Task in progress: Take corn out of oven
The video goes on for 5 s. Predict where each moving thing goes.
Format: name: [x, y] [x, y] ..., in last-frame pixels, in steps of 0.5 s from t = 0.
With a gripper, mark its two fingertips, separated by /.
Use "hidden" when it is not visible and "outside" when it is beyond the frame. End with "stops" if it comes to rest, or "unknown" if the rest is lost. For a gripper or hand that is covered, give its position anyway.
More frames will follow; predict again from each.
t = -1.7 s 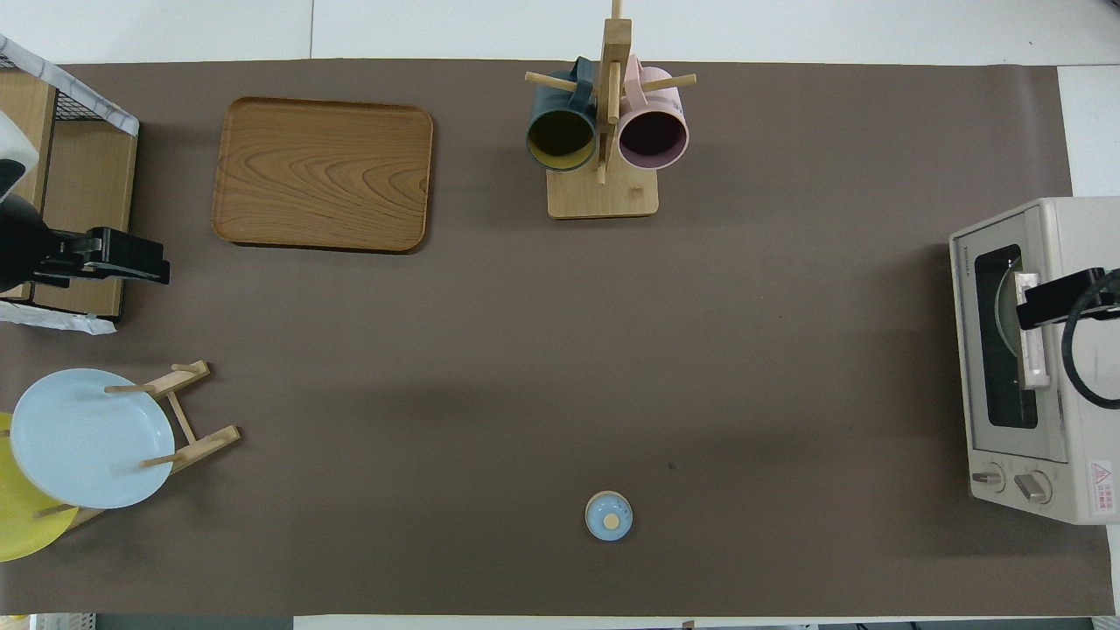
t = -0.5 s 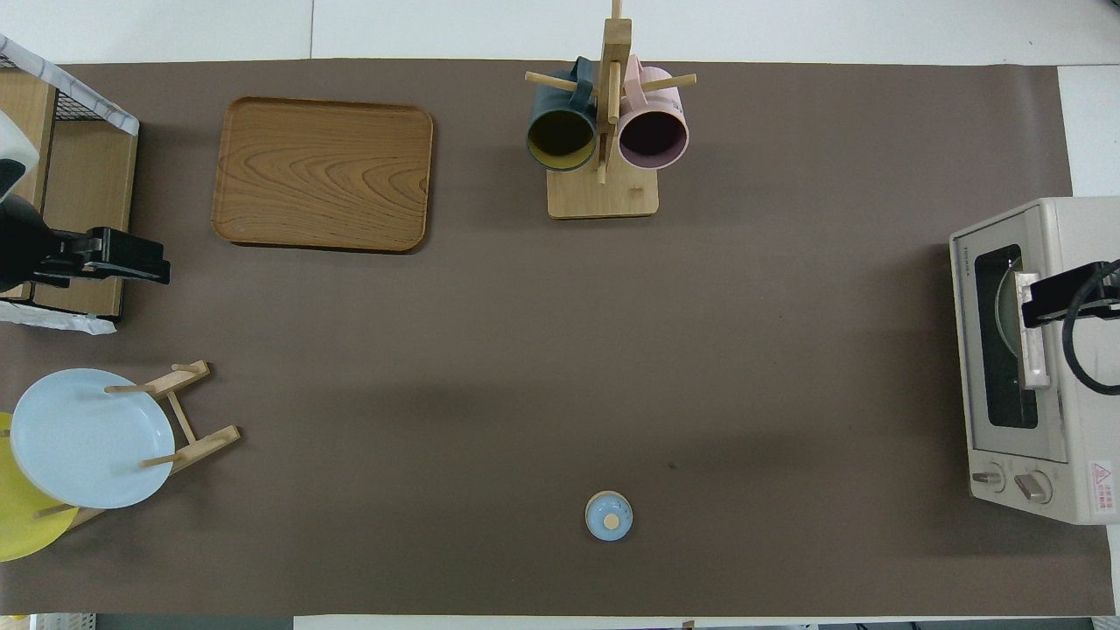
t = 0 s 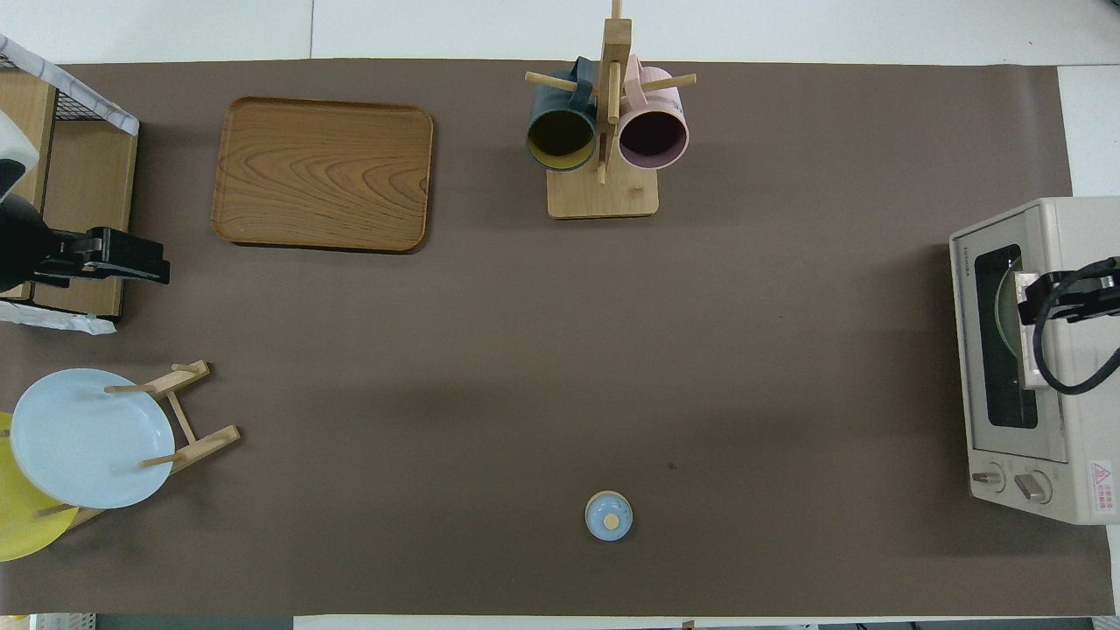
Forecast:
toaster oven door: [1010, 334] [1010, 334] [1010, 334] [1010, 334] [1010, 334] [1009, 334] [1006, 334] [1001, 334] [985, 335] [969, 336] [960, 337]
robot's right gripper: [1037, 304]/[1022, 306] [1034, 339]/[1033, 339] [1039, 355]/[1038, 355] [1041, 361]/[1040, 361] [1047, 366]/[1046, 367] [1044, 366]/[1044, 366] [1037, 365]/[1036, 365] [1022, 364]/[1021, 364] [998, 360]/[998, 360] [953, 354]/[953, 355] [936, 352]/[935, 353]

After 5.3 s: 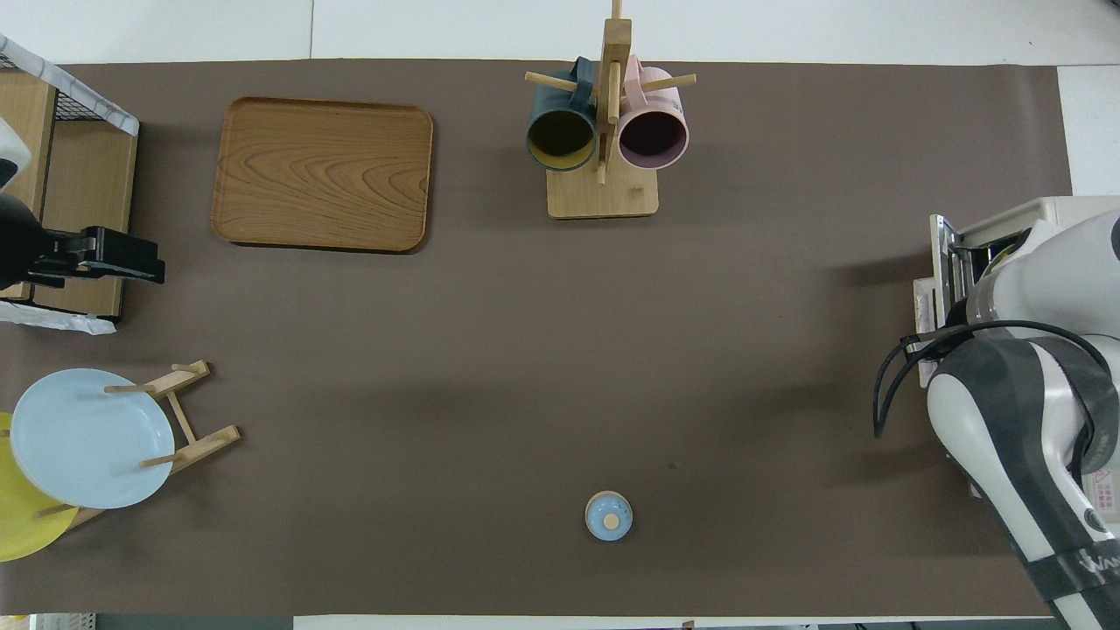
toaster oven door: [954, 338] [940, 338] [931, 340] [924, 340] [915, 342] stops
pale green plate: [1034, 311] hidden hidden hidden [1001, 311] [996, 311] [994, 311] [994, 311] [994, 311] hidden hidden
robot's right gripper: [921, 352]/[920, 352] [894, 344]/[894, 344] [880, 342]/[879, 342] [865, 342]/[864, 342] [856, 342]/[855, 342] [844, 343]/[843, 343] [839, 344]/[839, 344] [839, 344]/[838, 344] [837, 344]/[836, 344] [821, 342]/[821, 342] [851, 331]/[850, 331]

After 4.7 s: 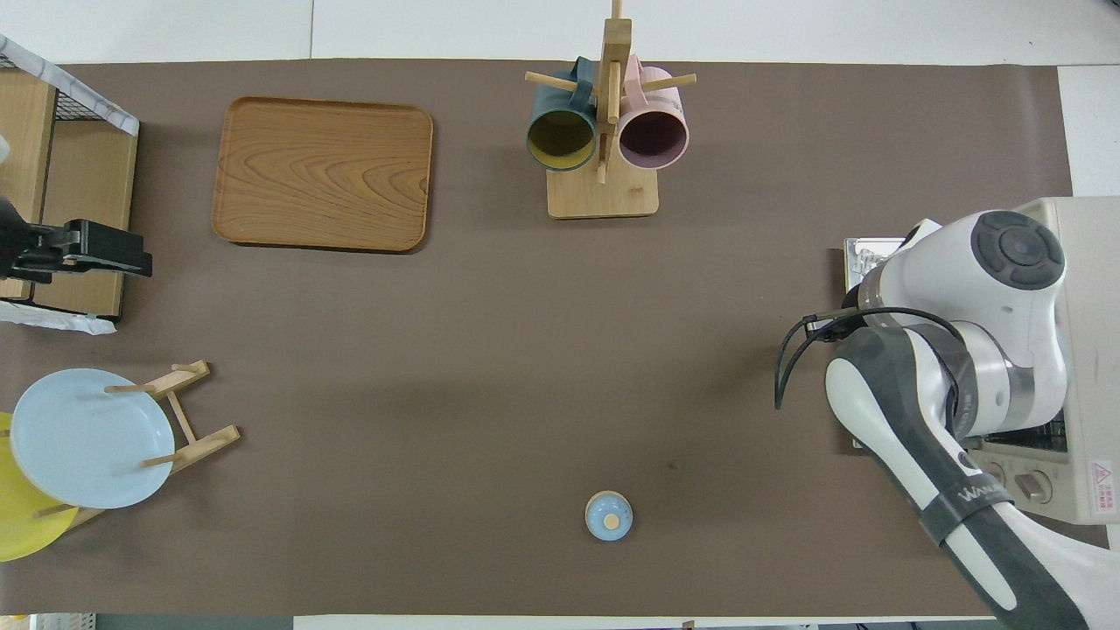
pale green plate: hidden hidden [994, 311] [994, 311] [994, 311] [995, 313] [982, 316] [950, 320] hidden [865, 345] [812, 361]
yellow corn cob: hidden hidden [992, 310] [992, 310] [992, 310] [993, 312] [980, 315] [959, 315] hidden [866, 343] [812, 360]
robot's right gripper: [826, 334]/[826, 334] [901, 327]/[887, 329] [976, 333]/[930, 340] [955, 334]/[924, 339] [945, 338]/[915, 343] [939, 340]/[916, 344] [931, 341]/[927, 342] [885, 349]/[883, 350] [848, 356]/[846, 357] [794, 370]/[792, 370] [728, 390]/[726, 391]

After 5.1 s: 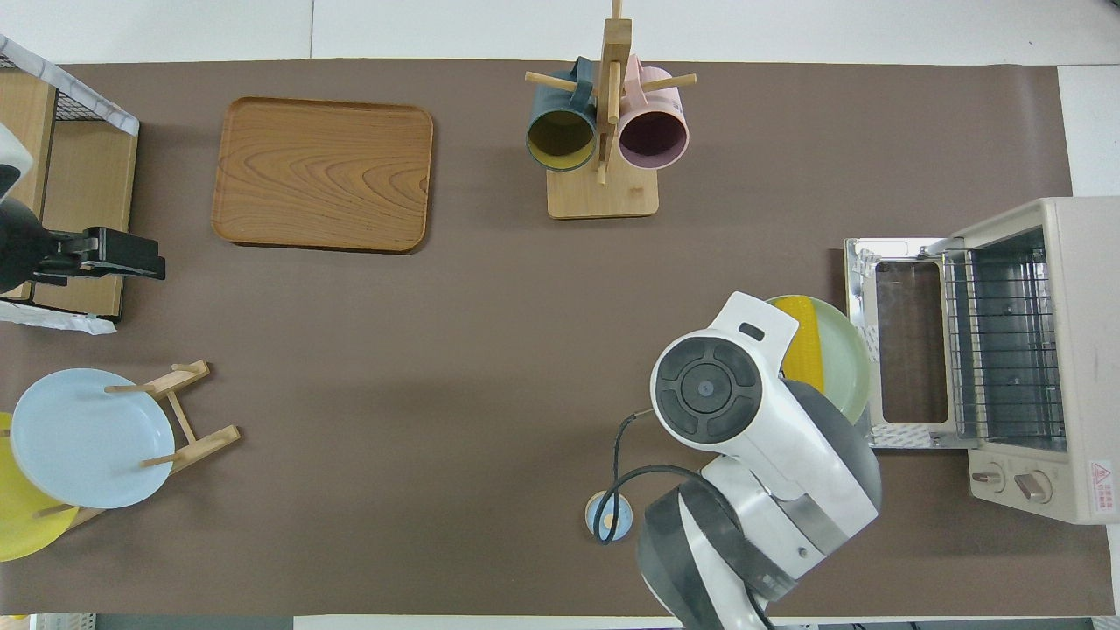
pale green plate: [801, 364] [732, 387] [647, 401] [597, 402] stops
yellow corn cob: [801, 364] [737, 386] [657, 400] [608, 402] stops
robot's left gripper: [151, 265]/[58, 272] [151, 264]/[57, 271] [151, 264]/[58, 271] [153, 265]/[59, 272] [154, 266]/[61, 273] [159, 264]/[66, 270] [213, 274]/[123, 273] [362, 302]/[282, 299] [530, 340]/[457, 338] [610, 385]/[543, 380] [624, 387]/[560, 383]
robot's right gripper: [716, 396]/[714, 396] [666, 415]/[664, 415] [581, 420]/[579, 421] [537, 412]/[535, 412] [536, 412]/[534, 412] [542, 396]/[512, 400] [592, 374]/[559, 374] [751, 356]/[712, 358] [832, 378]/[800, 379] [805, 397]/[804, 397] [812, 402]/[811, 402]

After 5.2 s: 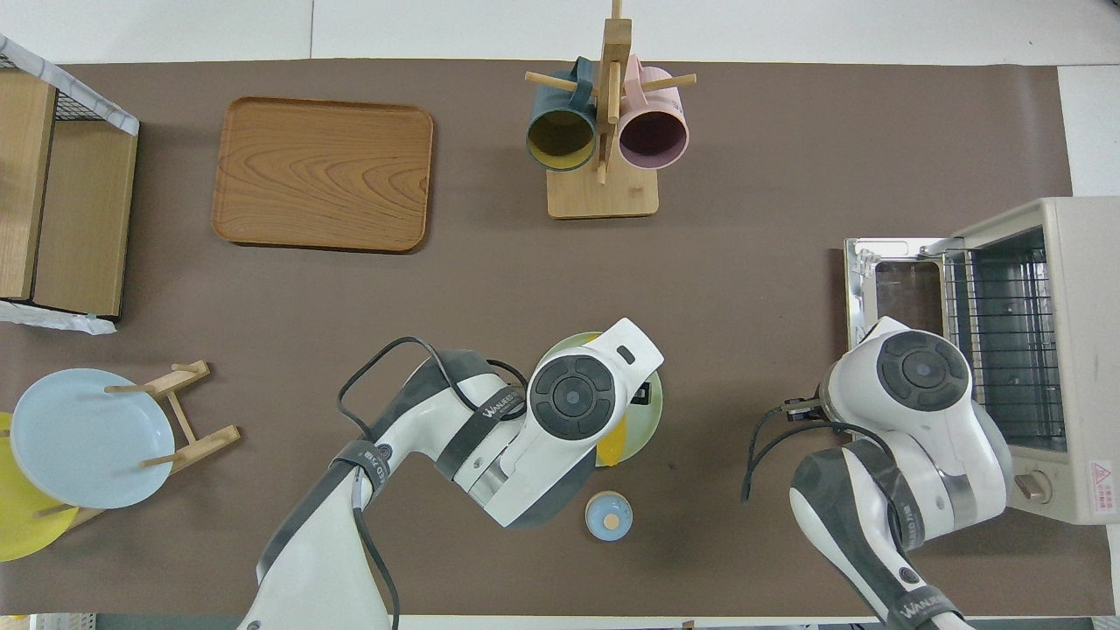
toaster oven door: [908, 343] [908, 343] [910, 341] [922, 340] [970, 336] [1004, 334] stops
yellow corn cob: [605, 399] [605, 399] [605, 398] [600, 392] [508, 320] [412, 244] [370, 187] [361, 171] stops
robot's left gripper: [624, 385]/[562, 382] [628, 389]/[567, 387] [620, 392]/[584, 391] [608, 378]/[571, 378] [524, 304]/[484, 311] [410, 230]/[370, 238] [386, 173]/[350, 182] [374, 166]/[339, 172] [379, 171]/[345, 175] [378, 169]/[344, 171] [388, 166]/[330, 169]
robot's right gripper: [821, 410]/[821, 410] [844, 415]/[843, 416] [847, 414]/[847, 414] [885, 395]/[885, 396] [967, 398]/[966, 398] [1033, 408]/[1032, 408] [1048, 413]/[1048, 413] [1054, 415]/[1053, 415] [1072, 395]/[1050, 398] outside/[1038, 361] [1098, 332]/[1001, 343]

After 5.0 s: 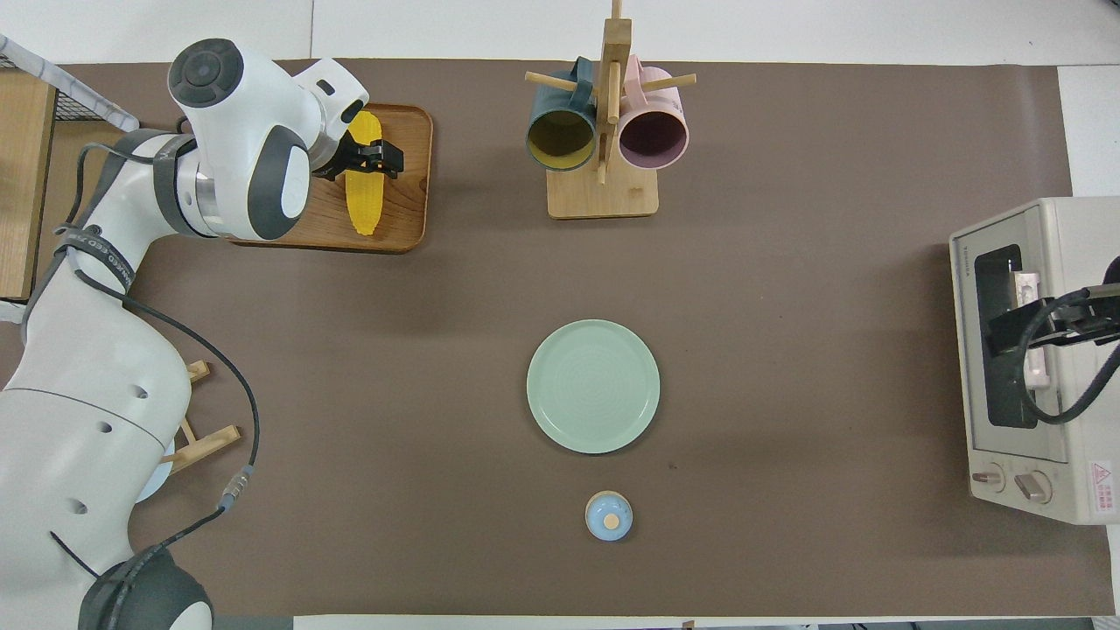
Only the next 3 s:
robot's left gripper: [388, 167]/[330, 170] [372, 156]/[310, 159] [286, 160]/[211, 166] [205, 210]/[112, 217] [145, 285]/[46, 298] [162, 290]/[62, 300] [164, 284]/[66, 295]
robot's right gripper: [1096, 333]/[999, 345] outside/[1031, 330] [1118, 325]/[1019, 321] [1109, 322]/[1009, 320] [1108, 309]/[1008, 307] stops

